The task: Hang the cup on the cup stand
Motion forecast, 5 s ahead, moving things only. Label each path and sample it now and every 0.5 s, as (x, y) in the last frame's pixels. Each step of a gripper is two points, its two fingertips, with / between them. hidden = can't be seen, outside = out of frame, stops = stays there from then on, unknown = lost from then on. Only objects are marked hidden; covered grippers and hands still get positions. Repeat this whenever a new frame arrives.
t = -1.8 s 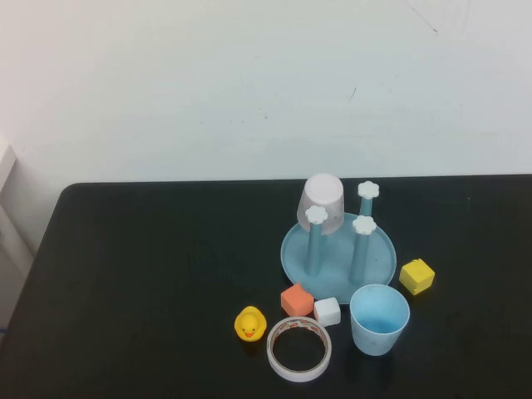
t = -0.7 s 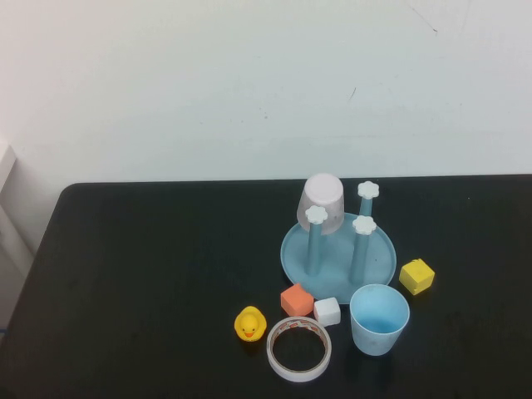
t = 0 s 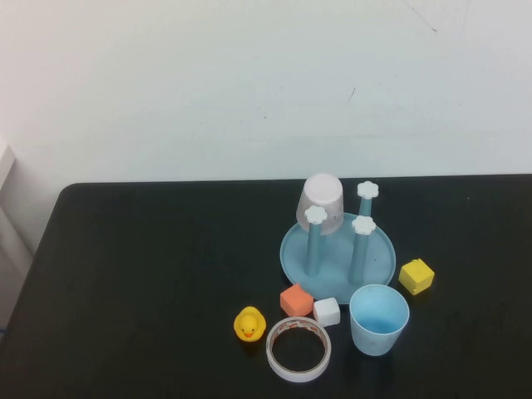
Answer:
light blue plastic cup: (379, 319) (379, 319) (379, 319) (379, 319) (379, 319) (379, 319) (378, 319) (378, 312) (387, 272) (342, 231) (266, 218)
robot's left gripper: outside (65, 294)/(65, 294) (156, 232)/(156, 232) (292, 280)/(292, 280) (345, 297)/(367, 317) (351, 309)/(386, 326) (366, 322)/(391, 331) (371, 338)/(372, 338) (394, 263)/(395, 264) (336, 231)/(336, 232) (252, 199)/(253, 200)
robot's right gripper: outside outside outside outside outside outside outside outside outside outside (515, 371)/(515, 371)

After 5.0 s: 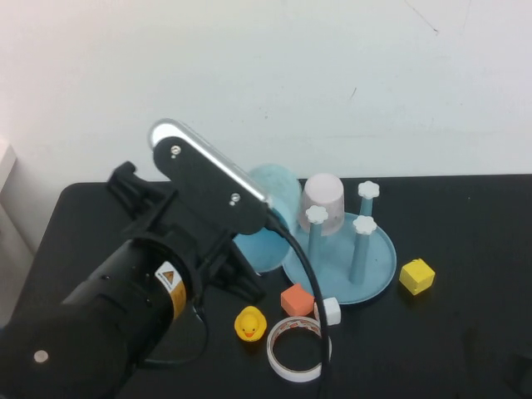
light blue plastic cup: (266, 218) (253, 214) (249, 219) (258, 227) (254, 231) (250, 231) (247, 230) (244, 220) (245, 209) (254, 200) (267, 193)
robot's left gripper: (252, 199)/(253, 200) (231, 191)/(232, 192) (237, 194)/(237, 194) (249, 201)/(250, 202) (253, 203)/(253, 204) (252, 203)/(253, 204) (249, 203)/(250, 204) (240, 187)/(260, 217) (226, 170)/(253, 205) (212, 180)/(245, 212) (101, 259)/(101, 260)
robot's right gripper: (515, 371)/(515, 371) (422, 279)/(422, 283) (287, 193)/(301, 247) (266, 165)/(282, 219) (246, 178)/(266, 231) (236, 183)/(257, 235) (233, 182)/(253, 230) (229, 167)/(248, 210) (234, 158)/(253, 199) (249, 154)/(271, 189) (255, 172)/(281, 163)

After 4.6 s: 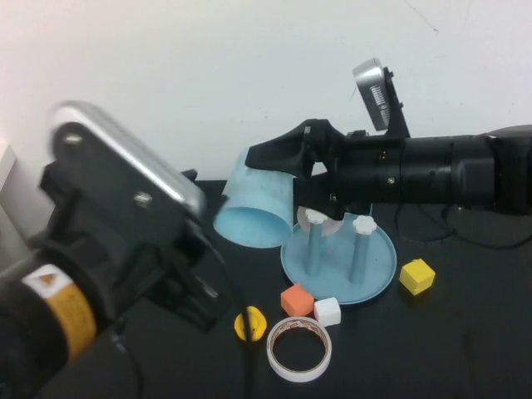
light blue plastic cup: (256, 198) (270, 191) (285, 185) (297, 180) (302, 185) (308, 190) (313, 194) (320, 194) (320, 196) (316, 231) (315, 240)
robot's left gripper: (208, 189)/(234, 210) (78, 290)/(79, 290) (20, 326)/(20, 326) (7, 325)/(7, 325) (6, 326)/(7, 326) (7, 327)/(7, 327) (7, 327)/(7, 327) (7, 327)/(7, 327) (6, 327)/(7, 327) (6, 327)/(7, 327) outside
robot's right gripper: (251, 155)/(275, 186) (253, 183)/(275, 157) (290, 179)/(312, 141) (282, 180)/(306, 153) (290, 177)/(315, 152) (290, 183)/(316, 160) (291, 188)/(318, 168) (300, 186)/(328, 167) (298, 187)/(327, 169) (294, 187)/(330, 171) (339, 153)/(342, 152)

